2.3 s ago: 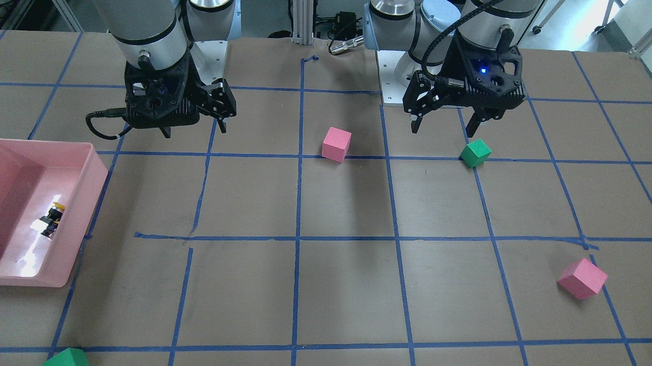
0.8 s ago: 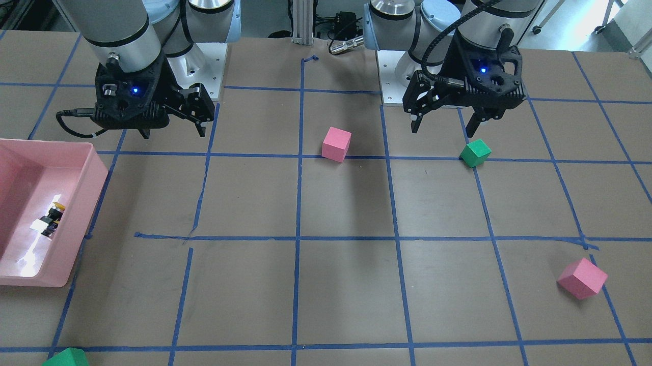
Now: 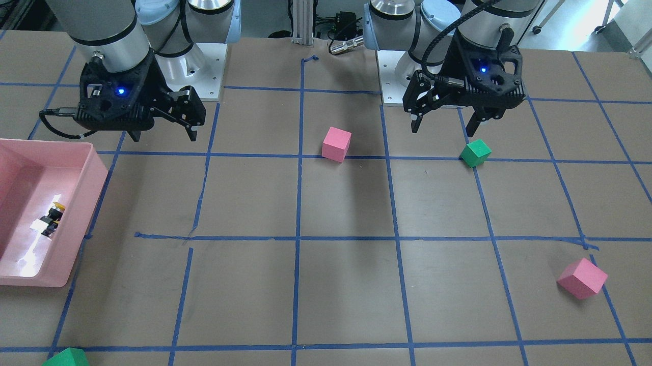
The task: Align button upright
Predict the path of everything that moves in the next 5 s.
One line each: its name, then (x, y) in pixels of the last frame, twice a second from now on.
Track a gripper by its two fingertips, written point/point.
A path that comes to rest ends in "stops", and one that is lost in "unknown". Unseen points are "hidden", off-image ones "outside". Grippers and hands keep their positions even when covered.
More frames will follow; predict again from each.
robot's right gripper: (178, 143)/(127, 142) (76, 172)/(23, 168) (31, 202)/outside (41, 220)/outside (52, 211)/(13, 204) (64, 211)/(28, 205) (63, 210)/(30, 204) (47, 213)/(32, 210) (13, 211)/outside (35, 221)/(17, 216) (168, 246)/(150, 242)

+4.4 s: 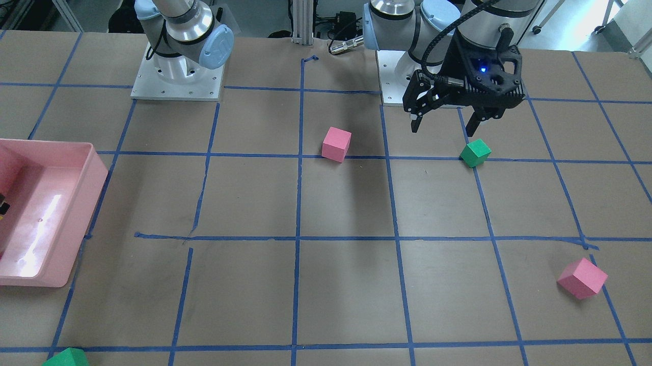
black push button with yellow cap: hidden hidden (232, 279) (260, 278) (289, 278) (307, 277) stops
robot's left gripper: (467, 133)/(415, 131) (467, 133)/(415, 131) (467, 133)/(415, 131) (467, 133)/(415, 131) (467, 133)/(415, 131) (467, 133)/(415, 131) (467, 133)/(415, 131) (467, 133)/(416, 131) (465, 142)/(414, 140) (449, 177)/(398, 175) (410, 193)/(365, 193)
robot's right gripper: (13, 213)/outside (130, 238)/(112, 234) (245, 263)/(228, 260) (295, 270)/(279, 267) (311, 270)/(295, 267) (312, 265)/(293, 262) (319, 257)/(281, 254) (265, 236)/(222, 234) (201, 179)/(154, 175) (192, 126)/(142, 122) (190, 120)/(139, 116)

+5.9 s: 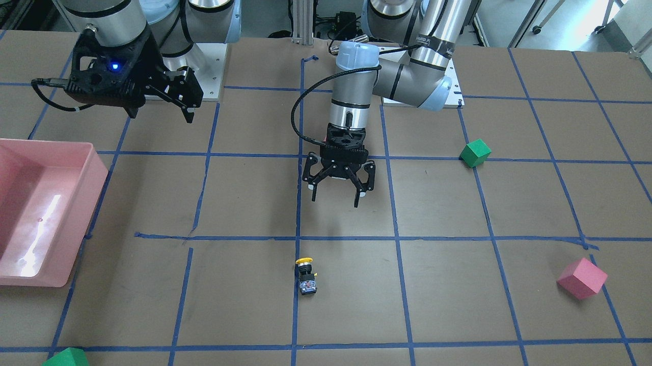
black push button with yellow cap: (307, 277) (307, 277) (307, 277) (307, 277) (307, 277) (307, 277) (306, 276) (306, 275) (305, 274) (307, 265) (310, 250)
robot's left gripper: (358, 204)/(319, 200) (346, 214)/(309, 211) (337, 227)/(300, 228) (331, 242)/(294, 245) (325, 252)/(290, 256) (321, 256)/(293, 259) (320, 263)/(296, 266) (319, 265)/(298, 267) (315, 264)/(298, 265) (326, 258)/(308, 259) (340, 242)/(322, 245)

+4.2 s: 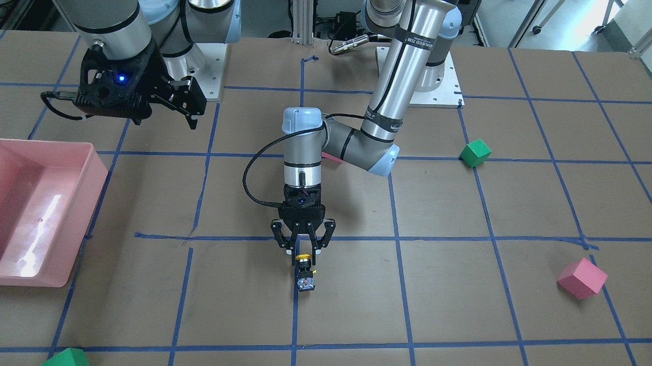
black push button with yellow cap: (305, 273) (308, 259) (312, 244) (308, 234) (298, 228) stops
robot's left gripper: (317, 262)/(300, 262) (334, 253)/(317, 254) (335, 233)/(317, 237) (308, 219)/(294, 228) (299, 213)/(287, 224) (307, 215)/(292, 231) (325, 209)/(299, 236) (387, 184)/(353, 203) (451, 151)/(404, 155) (460, 126)/(409, 121) (462, 131)/(411, 130)

